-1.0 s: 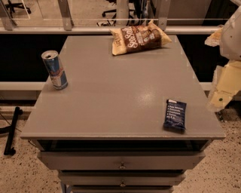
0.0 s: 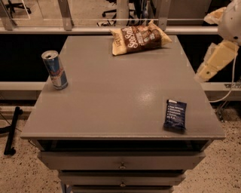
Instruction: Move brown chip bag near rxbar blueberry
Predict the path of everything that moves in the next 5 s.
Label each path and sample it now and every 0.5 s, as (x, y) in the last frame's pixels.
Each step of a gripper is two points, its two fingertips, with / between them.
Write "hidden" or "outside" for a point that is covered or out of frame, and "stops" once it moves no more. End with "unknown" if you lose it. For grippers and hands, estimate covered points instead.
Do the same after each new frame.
brown chip bag: (139, 39) (139, 39) (139, 39) (139, 39) (139, 39) (139, 39) (138, 38) (135, 38) (134, 36) (141, 35) (146, 37)
robot gripper: (198, 79)/(205, 19) (179, 59)/(194, 9) (168, 53)/(185, 11) (153, 54)/(172, 18) (139, 56)/(160, 25) (135, 53)/(154, 28) (135, 50)/(149, 31) (135, 46)/(145, 34) (138, 43)/(142, 38) (150, 36)/(153, 32) (158, 35)/(161, 32)

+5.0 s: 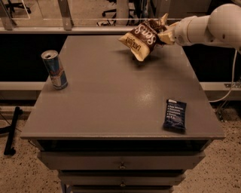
brown chip bag: (146, 37) (147, 49) (149, 59) (155, 63) (163, 67) (160, 73) (158, 78) (163, 78) (166, 79) stops
robot gripper: (158, 35)/(161, 32) (160, 47)/(163, 44) (163, 58)/(166, 55) (171, 60)/(174, 57) (179, 62)/(182, 58) (176, 71)/(179, 67) (174, 78)/(177, 74) (171, 91)/(182, 69) (175, 94)/(190, 68) (188, 86)/(196, 71) (200, 78)/(203, 75)

